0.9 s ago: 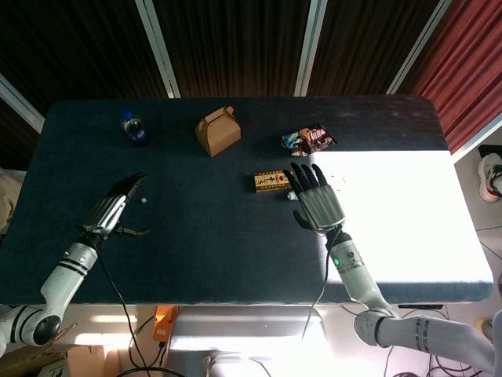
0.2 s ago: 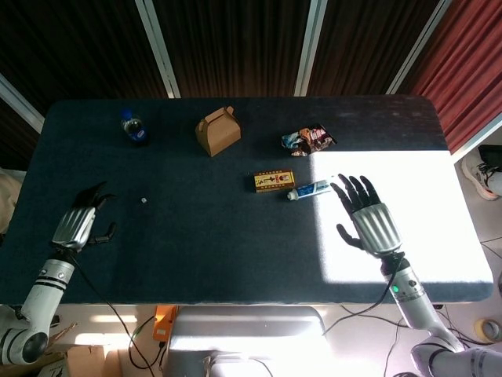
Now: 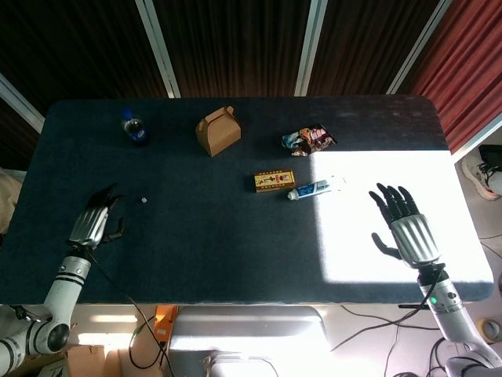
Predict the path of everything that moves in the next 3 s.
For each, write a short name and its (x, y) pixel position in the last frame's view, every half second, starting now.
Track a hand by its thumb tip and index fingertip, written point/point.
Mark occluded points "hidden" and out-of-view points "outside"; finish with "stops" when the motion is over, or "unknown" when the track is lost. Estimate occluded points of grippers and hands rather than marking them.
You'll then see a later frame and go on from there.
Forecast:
left robot hand: (122, 219)/(125, 196) (138, 214)/(141, 196) (142, 216)/(144, 199) (143, 218)/(144, 200) (141, 218)/(142, 199) (120, 251)/(125, 214) (45, 331)/(33, 282)
right robot hand: (373, 233)/(370, 192) (376, 242)/(371, 202) (380, 242)/(375, 202) (381, 243)/(376, 203) (382, 244)/(376, 204) (410, 266)/(409, 223) (424, 309)/(429, 267)

